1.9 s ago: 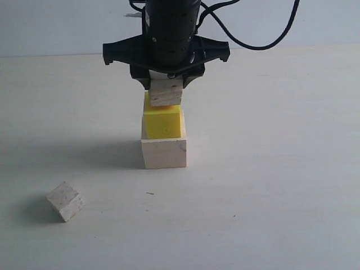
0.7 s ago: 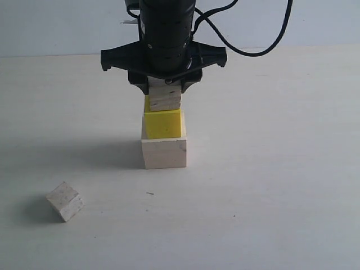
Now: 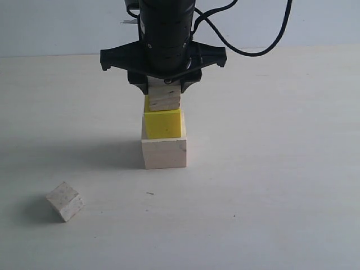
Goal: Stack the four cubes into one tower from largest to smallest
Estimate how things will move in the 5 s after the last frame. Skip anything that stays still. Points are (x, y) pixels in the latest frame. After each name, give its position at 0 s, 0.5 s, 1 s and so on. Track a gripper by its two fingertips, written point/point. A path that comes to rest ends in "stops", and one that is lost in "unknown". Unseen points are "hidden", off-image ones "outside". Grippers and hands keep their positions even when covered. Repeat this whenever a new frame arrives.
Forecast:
robot's right gripper: (147, 90)/(181, 90) (146, 91)/(180, 90) (144, 92)/(179, 91) (140, 97)/(178, 97) (142, 95)/(180, 95) (142, 95)/(180, 95) (143, 94)/(181, 94) (133, 94)/(180, 94) (138, 73)/(188, 73) (167, 36)/(170, 35) (258, 95)/(258, 95)

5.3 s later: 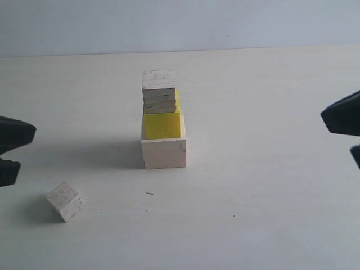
small wooden cube: (65, 201) (65, 201) (65, 201) (65, 201) (65, 201) (65, 201) (65, 201) (64, 201) (59, 193) (67, 142) (100, 90)
robot's left gripper: (29, 131)/(29, 132) (54, 159)/(80, 182) (62, 173)/(85, 196) (61, 176)/(84, 200) (58, 184)/(80, 208) (55, 184)/(77, 208) (55, 184)/(78, 208) (56, 189)/(77, 212) (48, 194)/(66, 211) (47, 137)/(71, 150) (81, 73)/(106, 82)
robot's right gripper: (326, 121)/(326, 121) (357, 159)/(357, 159) (357, 149)/(358, 149) (357, 148)/(357, 148) (357, 148)/(357, 147) (358, 146)/(358, 145) (359, 144)/(359, 143) (359, 143)/(359, 143) (359, 143)/(359, 143) (357, 139)/(357, 139) (353, 144)/(353, 143)

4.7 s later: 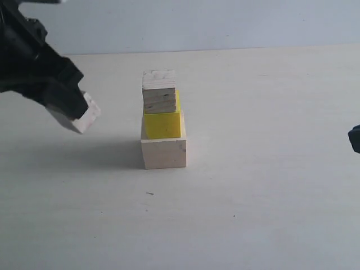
small wooden cube: (74, 111) (117, 76) (146, 59) (157, 52) (157, 63) (158, 65) (159, 61) (160, 57) (158, 57) (155, 58) (153, 65)
robot's left gripper: (59, 104)/(84, 114) (104, 67)/(127, 77) (132, 38)/(159, 44) (143, 48)/(173, 49) (137, 58)/(169, 54) (140, 60)/(171, 56) (150, 58)/(182, 55) (145, 55)/(177, 53) (142, 54)/(174, 52) (140, 53)/(172, 52) (137, 64)/(168, 64)
robot's right gripper: (355, 142)/(355, 142) (351, 143)/(352, 142) (350, 141)/(350, 141) (350, 141)/(350, 141) (348, 139)/(348, 139) stops

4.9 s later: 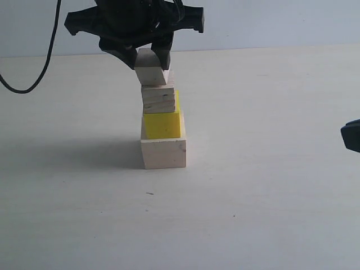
small wooden cube: (152, 66) (155, 60) (157, 57) (157, 58) (153, 65) (152, 67) (152, 64) (152, 62) (155, 67) stops
robot's left gripper: (137, 64)/(168, 64) (138, 56)/(170, 55) (142, 56)/(174, 54) (140, 56)/(173, 55) (140, 56)/(172, 54) (136, 64)/(168, 64) (140, 62)/(172, 61) (137, 60)/(169, 60) (132, 60)/(174, 60) (136, 42)/(163, 40) (106, 13)/(106, 13)
robot's right gripper: (347, 139)/(347, 139) (347, 139)/(347, 139) (347, 139)/(347, 139) (347, 139)/(347, 139) (347, 139)/(347, 139) (347, 139)/(347, 139) (347, 139)/(347, 139) (347, 139)/(347, 139) (347, 139)/(347, 139) (347, 139)/(347, 139) (334, 125)/(334, 125)

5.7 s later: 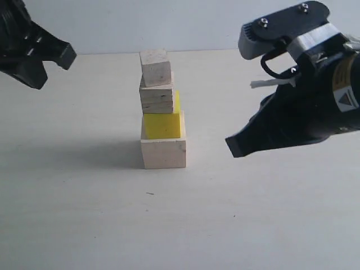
robot's left gripper: (40, 82)/(40, 82) (84, 95)/(85, 95) (108, 85)/(108, 85) (132, 87)/(133, 87) (136, 93)/(137, 94) (138, 93)/(138, 93) (139, 94)/(139, 95) (140, 95)/(140, 96) (138, 97)/(138, 97) (129, 84)/(129, 84) (129, 83)/(129, 83)
robot's right gripper: (255, 126)/(256, 126) (248, 112)/(248, 112) (224, 101)/(224, 101) (193, 85)/(193, 85) (190, 86)/(191, 86) (190, 86)/(190, 86) (186, 96)/(186, 96) (182, 95)/(183, 95) (182, 83)/(182, 83) (178, 75)/(178, 75) (173, 71)/(173, 72)

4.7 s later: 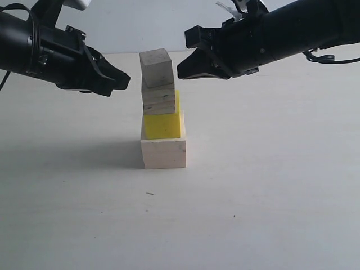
robot's right gripper: (178, 75)/(178, 75) (172, 72)/(172, 72) (172, 76)/(172, 76) (171, 72)/(171, 72) (170, 73)/(170, 73) (173, 77)/(173, 77) (173, 77)/(173, 77) (173, 77)/(173, 77) (168, 81)/(168, 81) (172, 83)/(172, 83) (176, 78)/(176, 78)

